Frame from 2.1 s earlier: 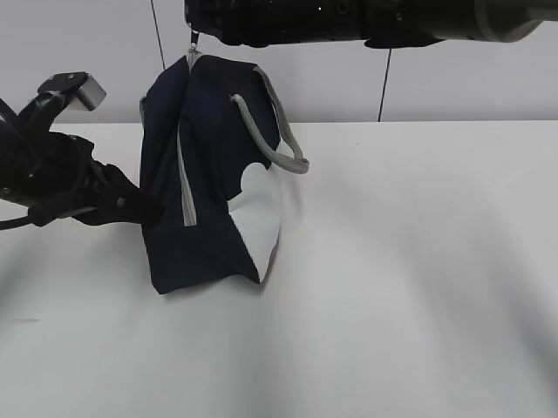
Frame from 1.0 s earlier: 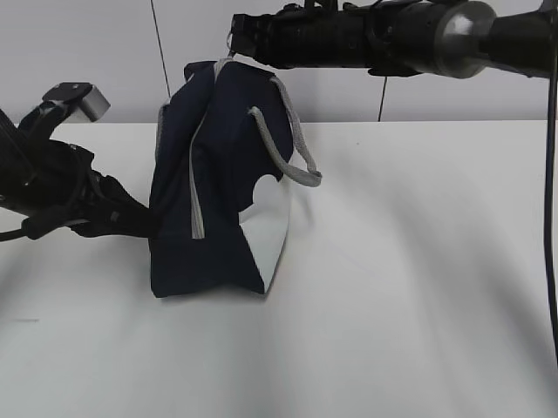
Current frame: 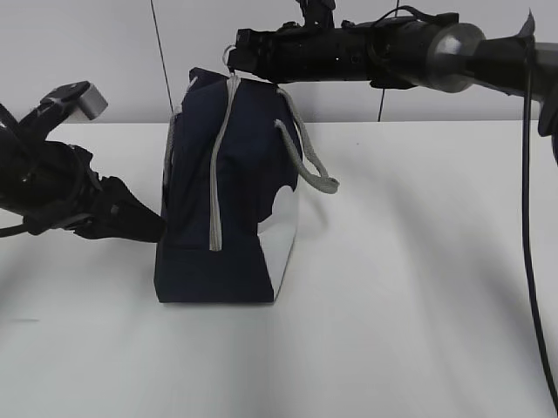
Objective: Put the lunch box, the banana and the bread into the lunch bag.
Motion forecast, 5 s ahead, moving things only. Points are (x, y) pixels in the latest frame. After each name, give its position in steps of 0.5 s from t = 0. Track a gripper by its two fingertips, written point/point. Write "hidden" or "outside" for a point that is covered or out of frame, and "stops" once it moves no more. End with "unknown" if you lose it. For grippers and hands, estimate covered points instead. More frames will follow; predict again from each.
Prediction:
robot's left gripper: (159, 229)/(173, 231) (117, 92)/(140, 83) (149, 50)/(171, 34) (177, 93)/(204, 77) (191, 96)/(217, 77) (198, 105)/(218, 89) (212, 97)/(214, 96) (214, 96)/(216, 95) (218, 93)/(219, 92) stops
robot's right gripper: (209, 65)/(210, 65) (201, 72)/(201, 72) (199, 74)/(199, 74) (199, 75)/(199, 75) (200, 77)/(200, 77) (199, 77)/(200, 77) (199, 75)/(199, 75) (212, 42)/(212, 42) (216, 37)/(216, 37) stops

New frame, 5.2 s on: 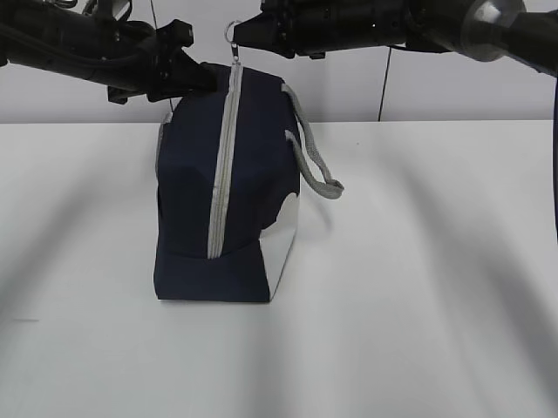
navy and white lunch bag: (228, 183) (229, 185) (230, 186) (231, 187) (231, 187) (231, 187) (227, 177) (223, 167) (220, 157) stops
robot's left gripper: (223, 90)/(225, 89) (228, 91)/(229, 90) (232, 91)/(233, 90) (232, 91)/(234, 90) (232, 91)/(234, 90) (232, 91)/(233, 89) (230, 86)/(232, 85) (229, 62)/(230, 62) (223, 52)/(225, 51) (220, 46)/(221, 45) (219, 70)/(224, 66)
robot's right gripper: (216, 36)/(216, 36) (214, 37)/(214, 37) (205, 39)/(205, 39) (201, 36)/(202, 36) (201, 35)/(202, 35) (201, 35)/(201, 35) (207, 35)/(208, 36) (216, 28)/(217, 28) (218, 41)/(218, 41) (217, 7)/(233, 16) outside

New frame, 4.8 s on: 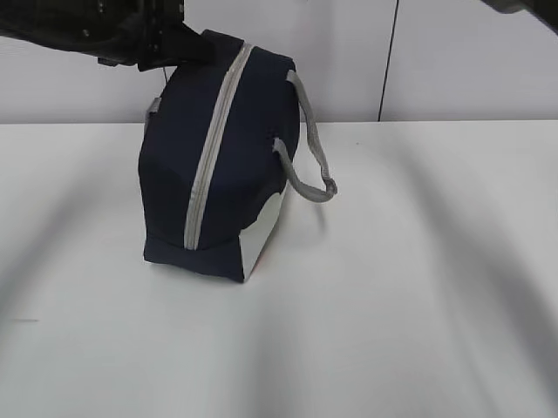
robot's left gripper: (220, 57)/(222, 56) (204, 79)/(228, 62) (163, 45)/(190, 24) (50, 63)/(89, 58) outside outside stops
robot's right gripper: outside outside outside outside outside outside outside outside outside outside (348, 134)/(376, 136)

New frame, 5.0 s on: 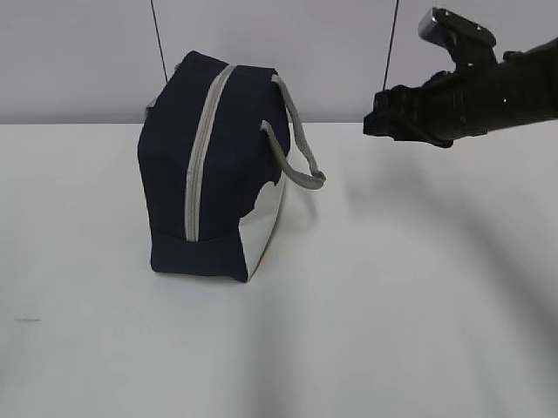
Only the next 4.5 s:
robot's right gripper: (345, 131)/(372, 135) (338, 125)/(374, 108) (433, 280)/(472, 255) outside outside stops

